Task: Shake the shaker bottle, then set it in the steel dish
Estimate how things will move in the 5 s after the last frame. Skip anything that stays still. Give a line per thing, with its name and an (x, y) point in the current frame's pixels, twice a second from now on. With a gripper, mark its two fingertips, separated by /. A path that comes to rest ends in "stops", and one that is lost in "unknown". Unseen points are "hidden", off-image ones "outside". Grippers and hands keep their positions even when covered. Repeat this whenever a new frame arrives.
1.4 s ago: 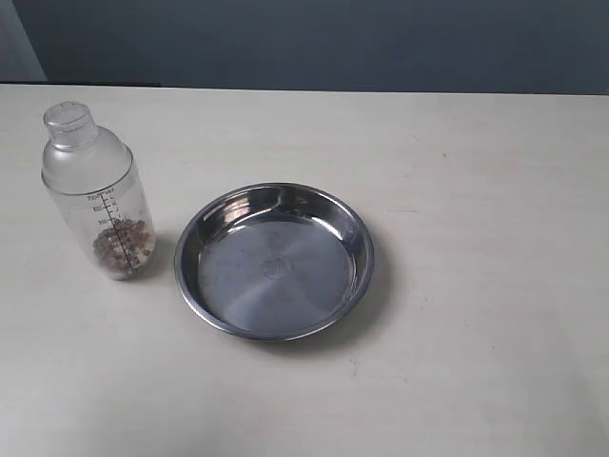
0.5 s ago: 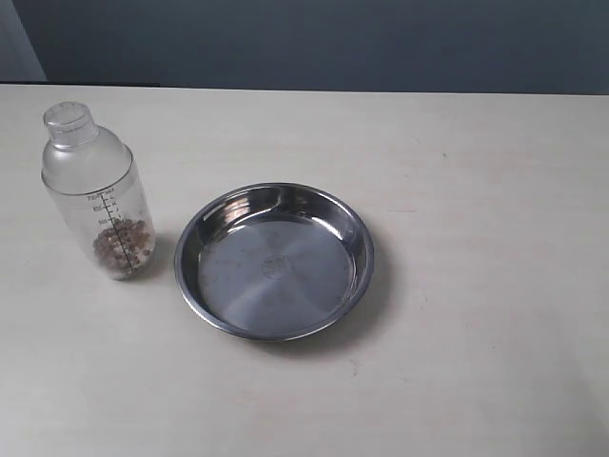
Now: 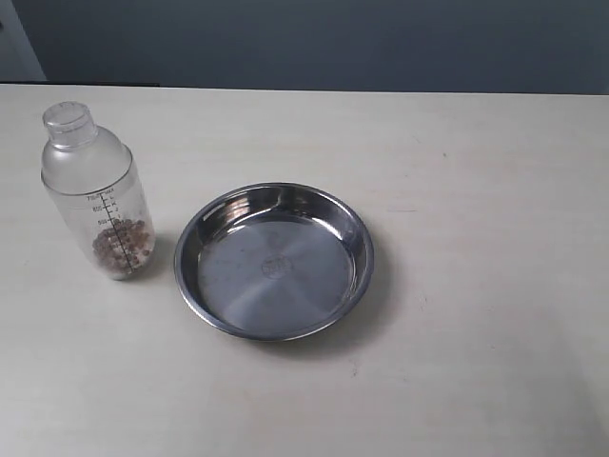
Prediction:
clear plastic shaker bottle: (98, 190) (99, 190) (100, 189) (105, 184) (108, 180) (111, 181) (129, 65) (226, 59) (258, 112) (243, 110) (237, 112)
robot's left gripper: outside outside/(96, 49) (64, 115)/(148, 141) (92, 162)/(164, 185) (101, 165)/(162, 184) (105, 167)/(164, 182) (101, 27)/(162, 40) (258, 23)/(328, 68) (250, 96)/(320, 127) (239, 71)/(315, 98) (259, 134)/(328, 162)

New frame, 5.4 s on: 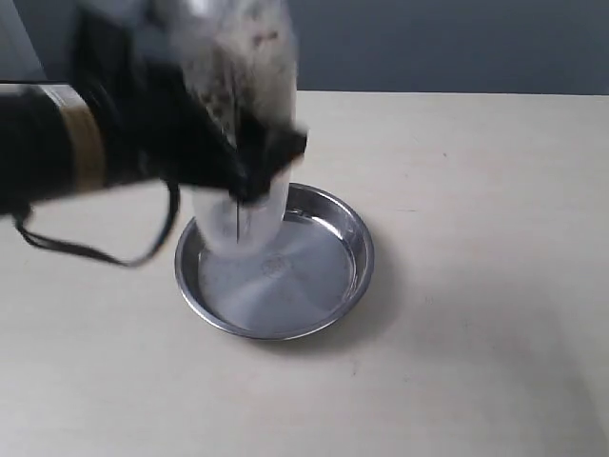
clear plastic shaker bottle: (238, 114) (246, 101) (253, 98) (251, 95) (255, 118) (266, 150) (278, 167) (267, 176) (246, 155) (293, 90) (291, 102)
robot's left gripper: (248, 121)/(318, 151) (262, 43)/(341, 74) (277, 105)/(349, 134) (252, 109)/(324, 145) (274, 74)/(350, 103) (260, 163)/(327, 194) (230, 167)/(295, 205) (236, 182)/(298, 188) (324, 75)/(392, 93) (312, 92)/(384, 125) (296, 74)/(370, 113)

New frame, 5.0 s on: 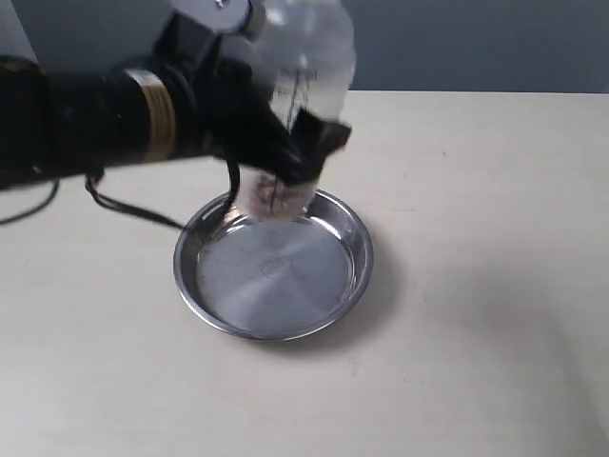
clear plastic shaker bottle: (291, 102) (284, 99) (281, 80) (278, 61) (283, 71) (295, 103) (292, 115) (271, 102) (264, 110) (266, 117) (285, 101)
robot's left gripper: (296, 74)/(370, 113) (294, 89)/(370, 123) (295, 63)/(374, 99) (283, 88)/(359, 123) (306, 68)/(383, 107) (296, 180)/(356, 226) (287, 57)/(363, 105) (272, 106)/(343, 146) (271, 108)/(341, 143) (270, 29)/(350, 64) (282, 162)/(346, 194)

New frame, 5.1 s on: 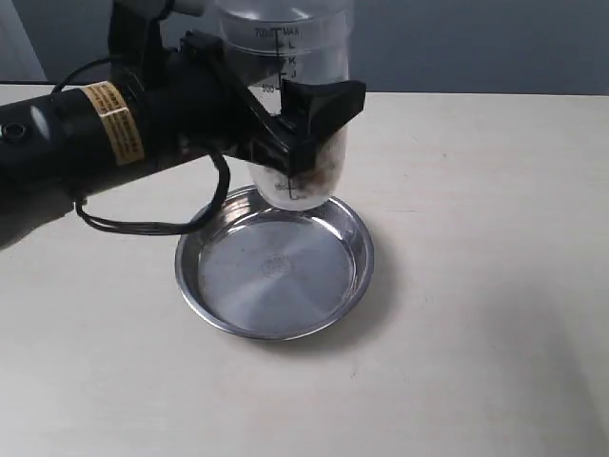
clear plastic shaker bottle: (289, 91) (305, 125) (300, 97) (295, 70) (284, 82) (276, 116) (278, 89) (281, 95) (276, 142) (284, 135) (274, 91)
robot's left gripper: (299, 72)/(372, 106) (309, 92)/(380, 131) (302, 82)/(374, 119) (316, 122)/(380, 165) (285, 65)/(355, 94) (278, 52)/(351, 84) (280, 117)/(345, 147) (280, 67)/(350, 95) (281, 123)/(346, 149) (287, 64)/(357, 97) (282, 76)/(351, 106)

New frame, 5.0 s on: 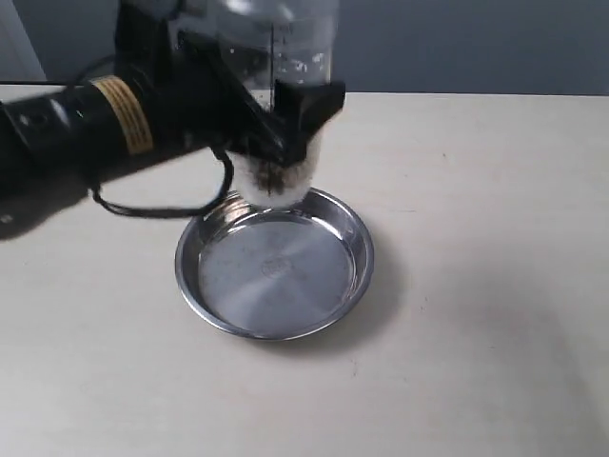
clear plastic shaker bottle: (274, 91) (310, 156) (301, 193) (295, 198) (290, 201) stops
robot's left gripper: (282, 76)/(351, 106) (309, 141)/(365, 182) (297, 176)/(347, 210) (288, 176)/(337, 214) (297, 170)/(344, 219) (273, 62)/(330, 120) outside outside outside outside outside

